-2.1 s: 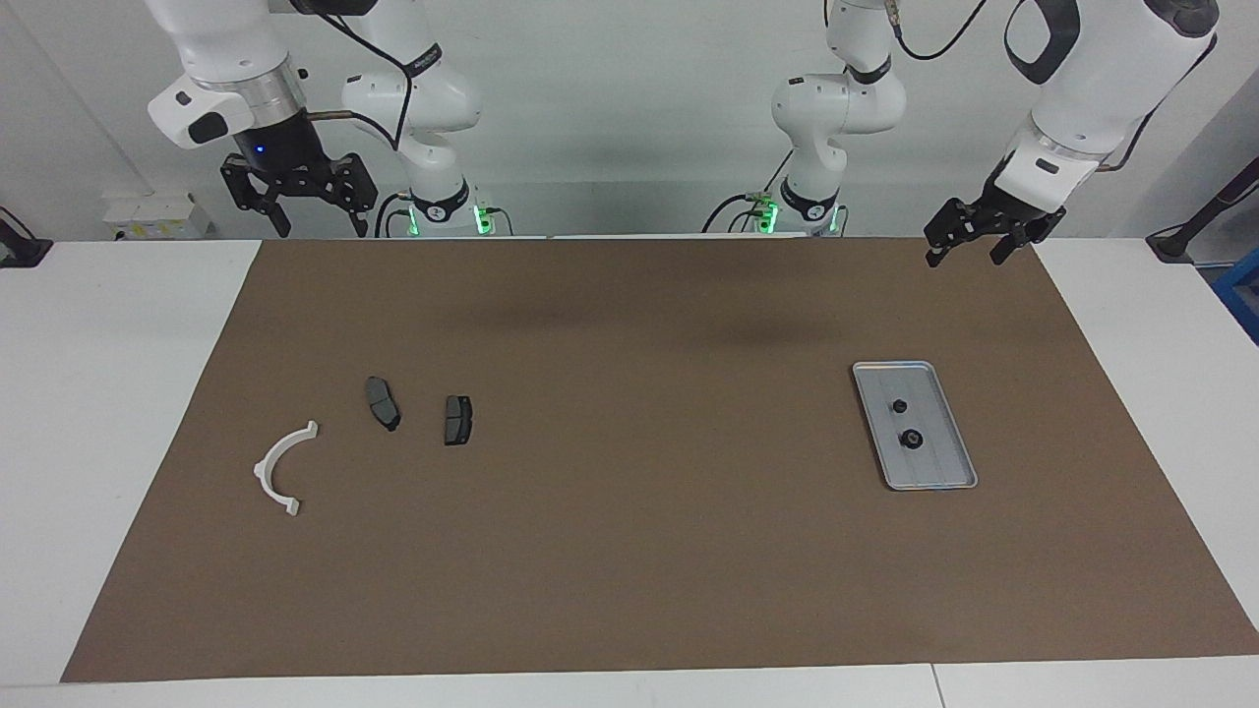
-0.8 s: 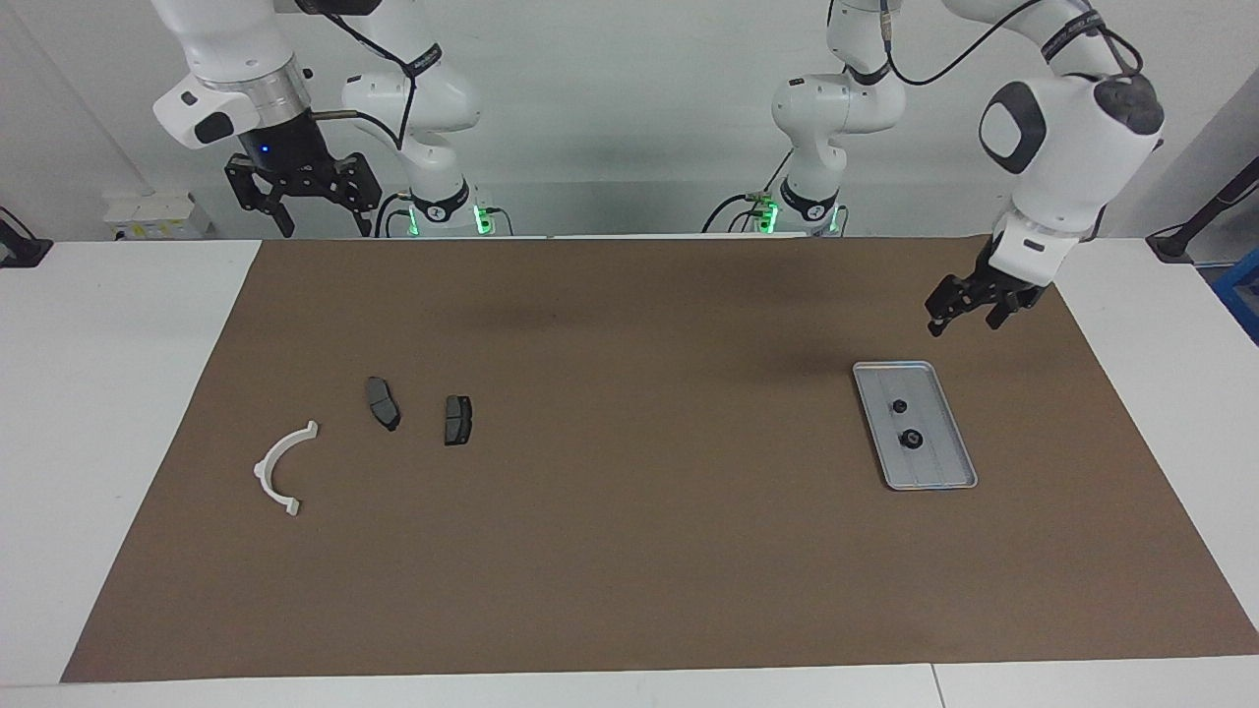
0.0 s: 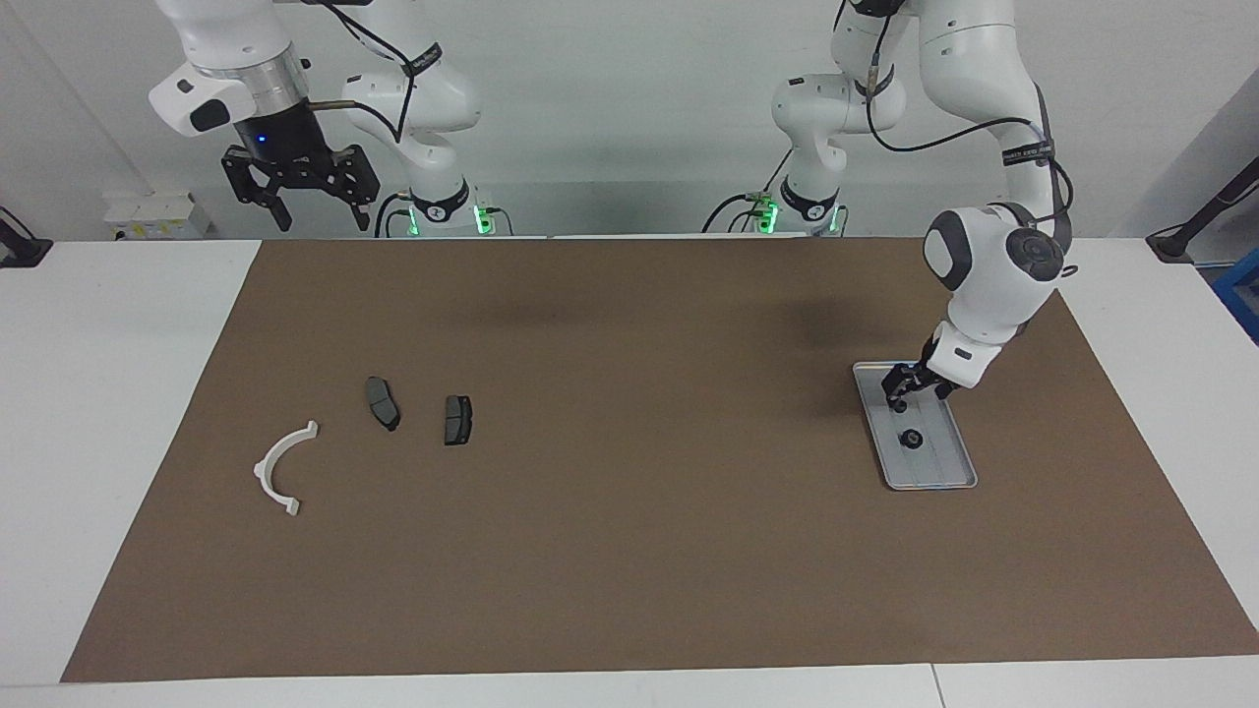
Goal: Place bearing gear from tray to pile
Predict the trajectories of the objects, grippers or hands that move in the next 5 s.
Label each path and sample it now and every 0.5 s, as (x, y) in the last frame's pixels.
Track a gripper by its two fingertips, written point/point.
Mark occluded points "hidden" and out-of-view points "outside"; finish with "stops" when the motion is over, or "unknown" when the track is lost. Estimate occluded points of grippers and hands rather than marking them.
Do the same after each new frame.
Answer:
small black bearing gear: (899, 405) (899, 405) (899, 405) (899, 405) (902, 405) (868, 385) (739, 359) (712, 385) (702, 421) stops
robot's left gripper: (895, 402)/(942, 394) (889, 401)/(933, 394) (888, 401)/(927, 394) (895, 404)/(918, 400) (900, 405)/(912, 403) (921, 381)/(935, 377) (736, 357)/(750, 353) (711, 399)/(723, 396) (699, 418)/(711, 414) (691, 419)/(702, 415) (689, 423)/(701, 420)
robot's right gripper: (289, 227)/(362, 227) (287, 220)/(359, 220) (303, 257)/(373, 256) (361, 356)/(422, 359) (392, 415)/(449, 420) (386, 417)/(443, 422) (384, 417)/(442, 422) stops

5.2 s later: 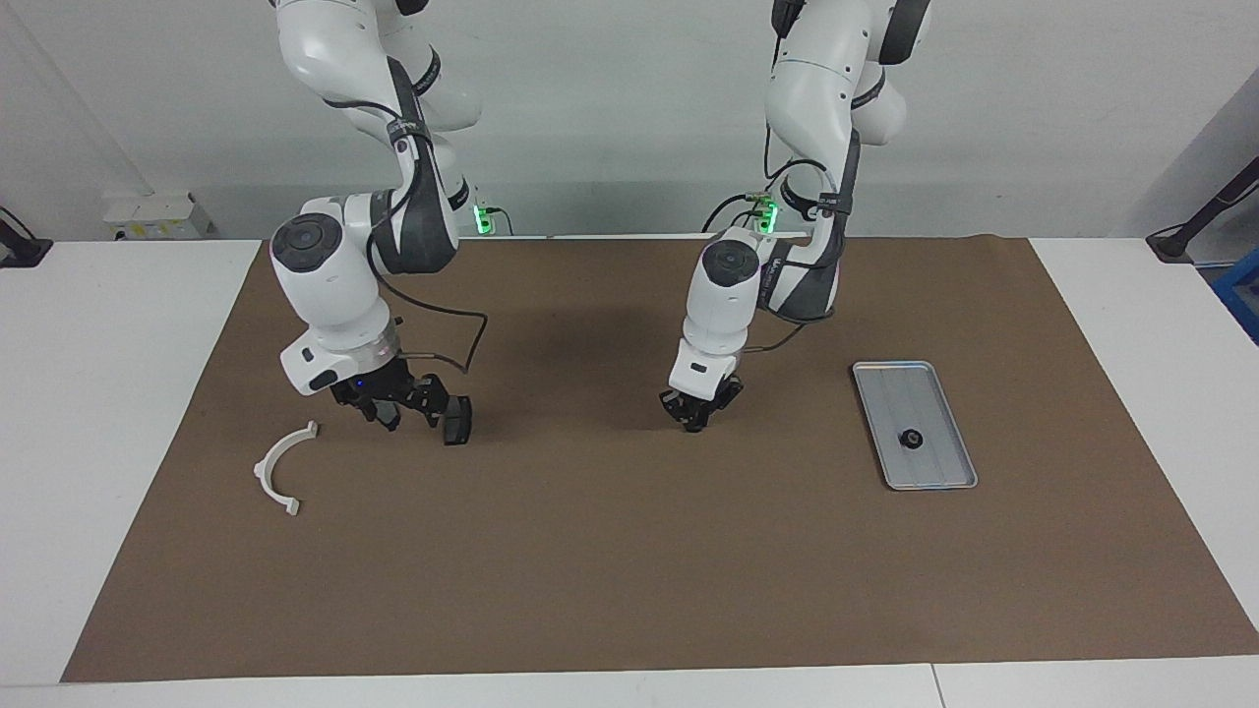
small black bearing gear: (694, 427) (694, 427) (694, 427) (694, 427) (694, 427) (694, 427) (694, 427) (694, 427) (688, 428) (610, 421) (425, 443)
large black bearing gear: (911, 439) (911, 439) (911, 439) (911, 439) (911, 439) (911, 439) (911, 439) (911, 439) (911, 439) (913, 439) (898, 399)
robot's left gripper: (689, 425)/(701, 422) (686, 429)/(714, 420) (749, 422)/(801, 404) (939, 412)/(993, 397) (965, 423)/(1020, 411) (902, 433)/(950, 423) (895, 438)/(944, 429) (901, 442)/(945, 432) (902, 444)/(938, 436) (910, 446)/(929, 442) (927, 403)/(948, 398)
robot's right gripper: (375, 418)/(432, 423) (375, 418)/(432, 423) (415, 410)/(469, 421) (558, 379)/(611, 398) (647, 404)/(692, 424) (669, 411)/(715, 428) (670, 419)/(714, 435) (681, 425)/(704, 433) (687, 427)/(700, 432) (618, 424)/(632, 429) (402, 430)/(420, 430)

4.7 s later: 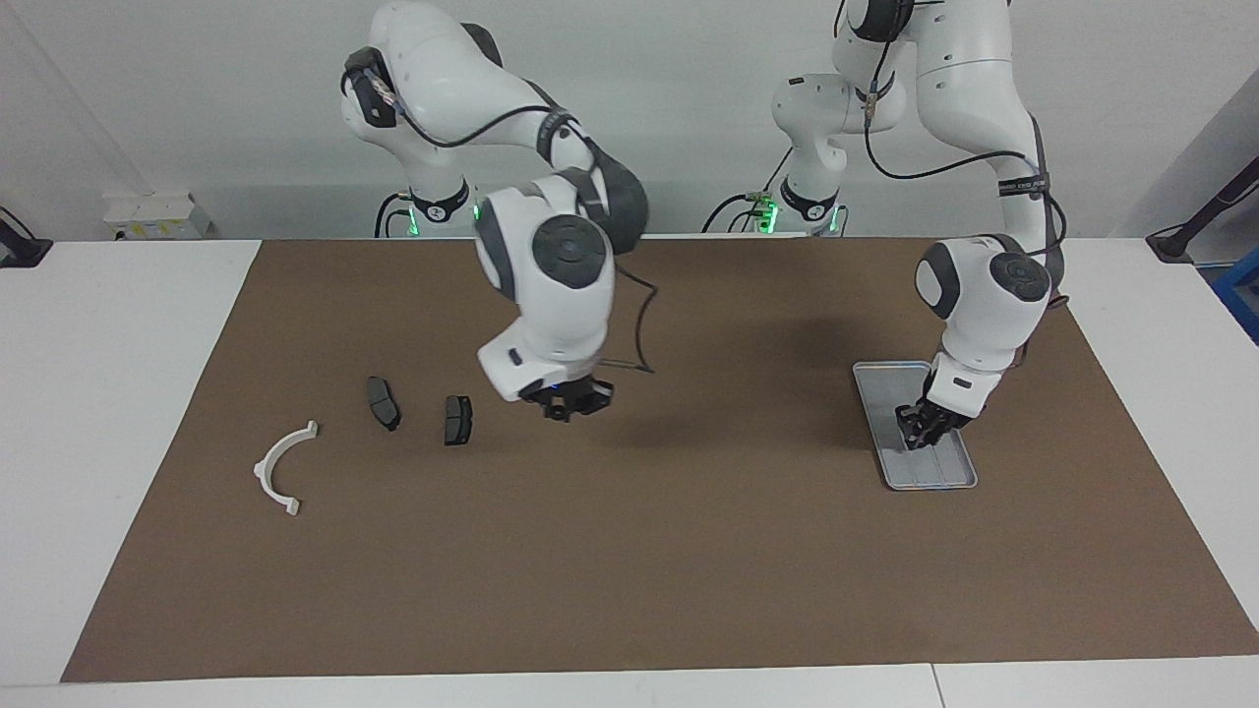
small black bearing gear: (557, 413) (373, 456) (351, 492) (352, 505) stops
large black bearing gear: (915, 439) (883, 383) (691, 378) (661, 413) stops
robot's left gripper: (915, 444)/(933, 440) (871, 388)/(892, 382) (684, 380)/(703, 375) (660, 418)/(678, 413) (662, 422)/(680, 417) (668, 423)/(716, 407) (818, 422)/(873, 401) (1033, 363)/(1092, 342) (979, 273)/(1039, 257) (941, 291)/(1001, 280) (955, 280)/(1016, 269)
robot's right gripper: (548, 413)/(563, 416) (362, 461)/(380, 460) (342, 495)/(358, 493) (344, 508)/(359, 507) (333, 500)/(381, 496) (369, 430)/(434, 426) (517, 369)/(577, 381) (615, 362)/(668, 379) (650, 401)/(699, 420) (651, 415)/(701, 434) (647, 415)/(695, 434)

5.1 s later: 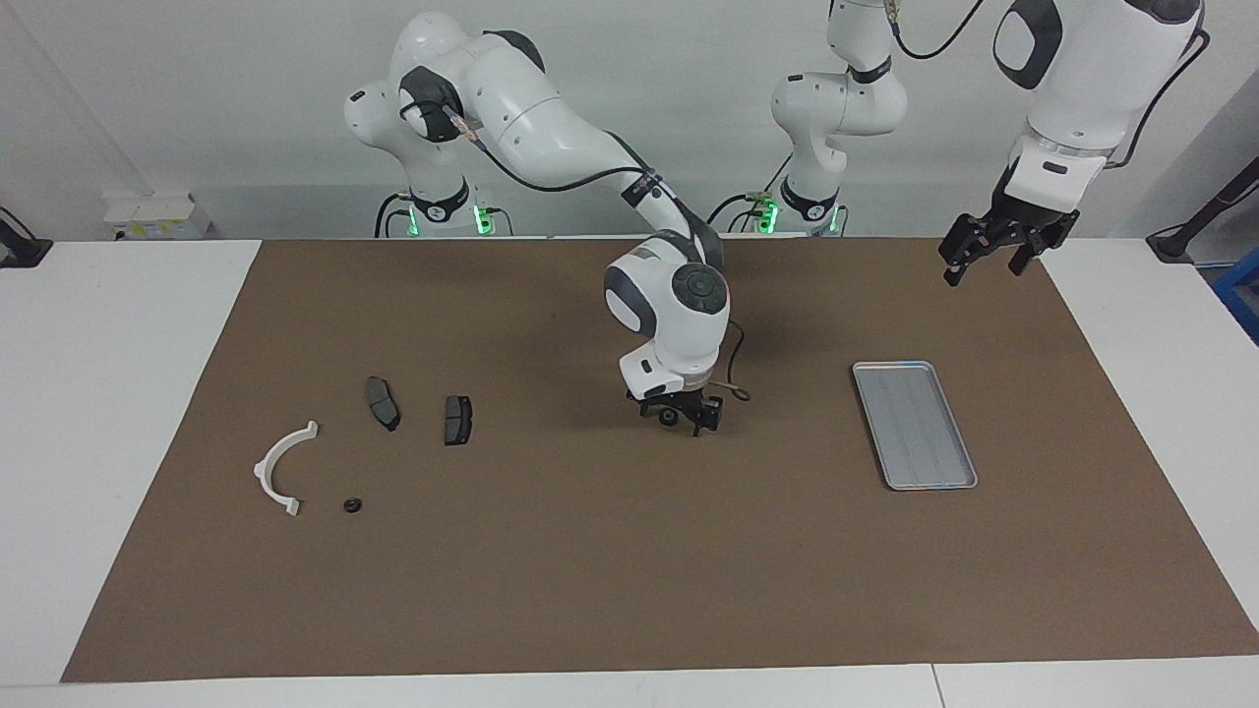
large black bearing gear: (667, 417) (667, 417) (667, 417) (670, 415) (620, 415) (462, 465) (411, 502) stops
robot's left gripper: (955, 281)/(1016, 270) (992, 287)/(1050, 273) (988, 302)/(1047, 288) (984, 307)/(1044, 293) (985, 307)/(1045, 293) (985, 301)/(1046, 288) (959, 299)/(1018, 290) (948, 299)/(1008, 292) (944, 297)/(1004, 290) (936, 288)/(995, 282) (928, 287)/(988, 282)
robot's right gripper: (646, 415)/(694, 433) (647, 413)/(691, 431) (655, 411)/(688, 423) (663, 414)/(681, 421) (623, 410)/(642, 417) (439, 468)/(462, 466) (401, 502)/(422, 500) (397, 504)/(424, 501) (377, 502)/(437, 496) (360, 500)/(420, 496) (340, 472)/(404, 469)

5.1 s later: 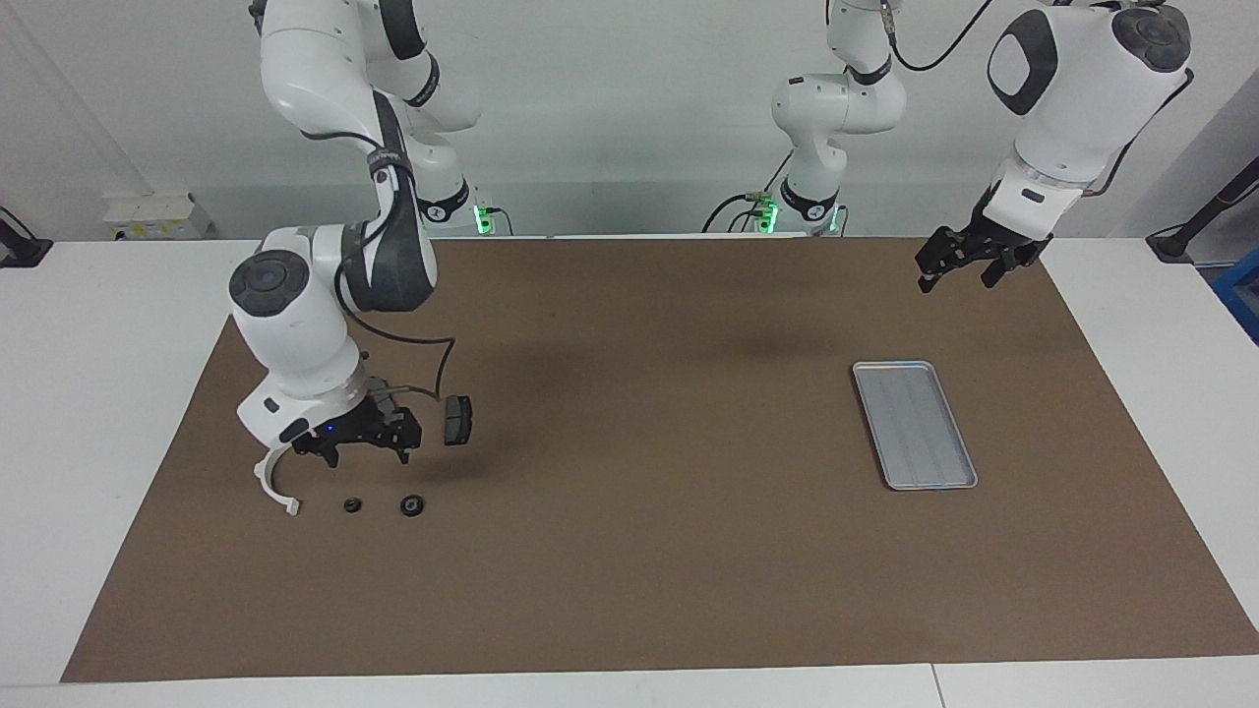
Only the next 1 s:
robot's right gripper: (336, 461)/(402, 458) (307, 324)/(377, 323) (322, 231)/(392, 228)

